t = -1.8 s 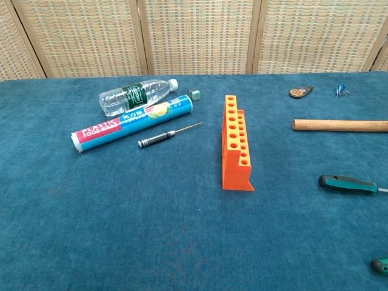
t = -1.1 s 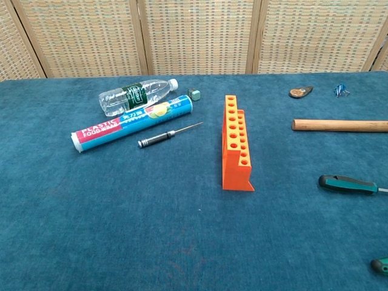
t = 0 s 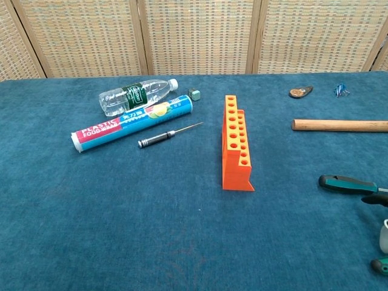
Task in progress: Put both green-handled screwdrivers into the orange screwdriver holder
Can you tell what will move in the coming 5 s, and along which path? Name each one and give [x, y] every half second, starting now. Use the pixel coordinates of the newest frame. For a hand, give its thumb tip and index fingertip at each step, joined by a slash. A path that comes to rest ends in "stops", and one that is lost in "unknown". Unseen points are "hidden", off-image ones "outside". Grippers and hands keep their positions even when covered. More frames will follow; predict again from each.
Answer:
green and black screwdriver with contoured handle: [383, 266] [382, 259] hidden [331, 49] [263, 69] [230, 70] [227, 73] [226, 80] [230, 95] [237, 118] [238, 127]
five-fingered robot hand: [387, 279]/[384, 250] [387, 272]/[383, 245] [387, 212]/[382, 193] [339, 65]/[327, 47] [258, 57]/[260, 40] [224, 58]/[230, 42] [221, 61]/[228, 45] [220, 67]/[228, 51] [223, 83]/[230, 65] [234, 107]/[239, 90] [236, 119]/[241, 101]

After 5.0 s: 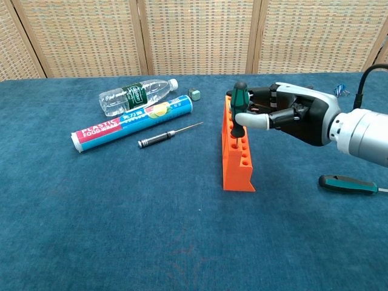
green and black screwdriver with contoured handle: [238, 127] [237, 140] stops
teal and black screwdriver with long handle: [363, 187] [363, 187] [363, 187] [363, 187] [363, 187] [363, 187] [362, 186] [359, 182] [337, 149] [286, 79] [252, 51]
five-fingered robot hand: [236, 119]/[241, 101] [235, 133]/[230, 116] [250, 122]/[240, 79] [284, 113]/[267, 46] [366, 181]/[341, 124] [346, 193]/[330, 153] [337, 194]/[329, 167] [330, 187]/[329, 169] [316, 145]/[317, 125] [287, 64]/[291, 46] [250, 28]/[254, 12]

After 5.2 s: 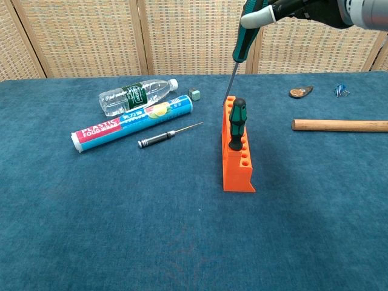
teal and black screwdriver with long handle: [242, 47] [252, 52] [262, 63] [257, 60] [250, 62] [246, 71] [238, 90] [233, 104] [232, 110] stops
five-fingered robot hand: [241, 22]/[246, 6] [249, 22]/[254, 5] [259, 37]/[261, 19] [254, 32]/[256, 15] [248, 33]/[250, 16] [244, 45]/[245, 29] [233, 69]/[235, 52] [228, 84]/[230, 67] [226, 91]/[226, 75] [223, 93]/[222, 78] [224, 88]/[219, 68]

